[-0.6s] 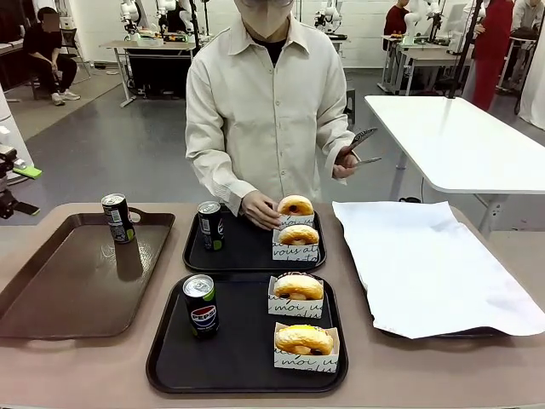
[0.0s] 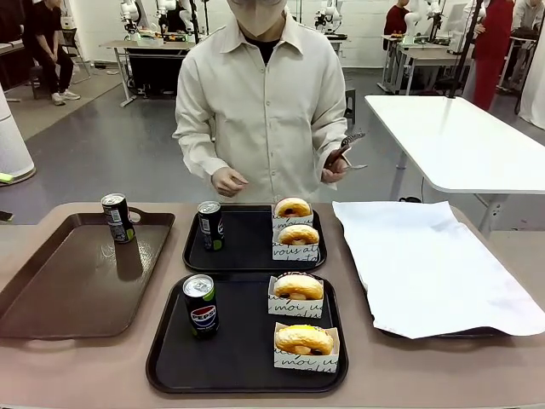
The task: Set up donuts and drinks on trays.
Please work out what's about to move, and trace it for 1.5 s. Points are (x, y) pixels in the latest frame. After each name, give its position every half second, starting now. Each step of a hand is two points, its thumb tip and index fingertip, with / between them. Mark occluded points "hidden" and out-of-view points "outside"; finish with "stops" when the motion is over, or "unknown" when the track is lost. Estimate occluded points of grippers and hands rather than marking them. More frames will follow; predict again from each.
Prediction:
metal serving tongs: (342, 154) (325, 154) (319, 153) (318, 154)
hand on the right: (340, 153)/(347, 165) (323, 153)/(330, 164) (317, 152)/(324, 164) (315, 154)/(323, 166)

